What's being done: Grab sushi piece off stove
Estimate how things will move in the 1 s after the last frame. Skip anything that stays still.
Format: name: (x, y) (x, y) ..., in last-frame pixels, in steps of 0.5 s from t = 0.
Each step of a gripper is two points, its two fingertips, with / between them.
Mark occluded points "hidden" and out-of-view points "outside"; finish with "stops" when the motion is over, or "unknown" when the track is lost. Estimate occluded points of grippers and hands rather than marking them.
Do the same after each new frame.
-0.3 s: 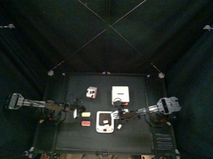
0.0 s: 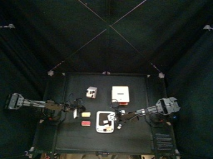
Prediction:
right gripper: (109, 120)/(108, 116) (104, 125)/(103, 121) (102, 126)/(101, 123)

